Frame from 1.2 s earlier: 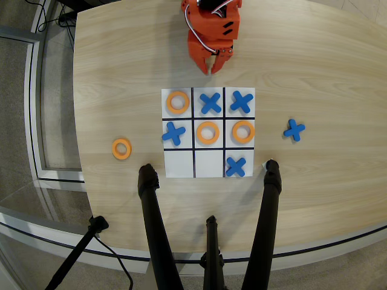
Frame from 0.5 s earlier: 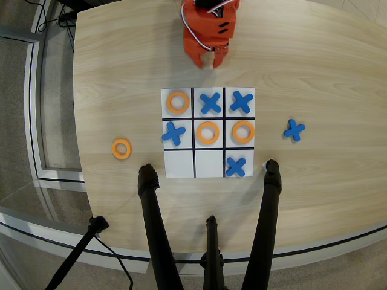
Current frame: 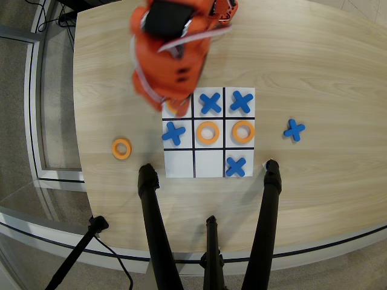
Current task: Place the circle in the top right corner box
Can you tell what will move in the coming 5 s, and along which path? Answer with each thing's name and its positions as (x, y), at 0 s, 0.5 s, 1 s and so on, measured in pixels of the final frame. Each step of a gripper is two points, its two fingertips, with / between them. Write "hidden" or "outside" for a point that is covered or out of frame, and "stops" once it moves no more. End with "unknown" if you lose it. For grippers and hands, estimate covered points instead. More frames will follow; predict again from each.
orange ring: (122, 149) (122, 149) hidden hidden hidden hidden (131, 118) hidden hidden hidden hidden
gripper: (162, 114)/(174, 118) (138, 143)/(149, 147) (129, 151)/(143, 157) (124, 152)/(138, 159) (122, 150)/(135, 156) (137, 118)/(148, 125) (139, 120)/(141, 122) (157, 141)/(159, 143) (197, 169)/(199, 169) (185, 169)/(187, 169) (186, 166)/(188, 167)

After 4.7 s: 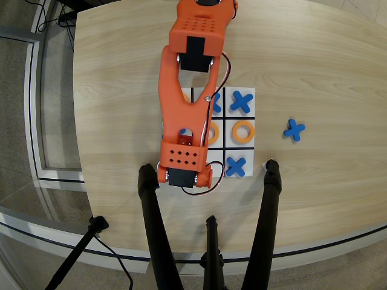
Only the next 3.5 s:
gripper: (185, 165)/(188, 166) (186, 167)/(188, 167) (185, 170)/(191, 171) (187, 152)/(196, 155) (210, 69)/(218, 69) (205, 70)/(205, 70) (151, 27)/(151, 27) (150, 13)/(150, 14)

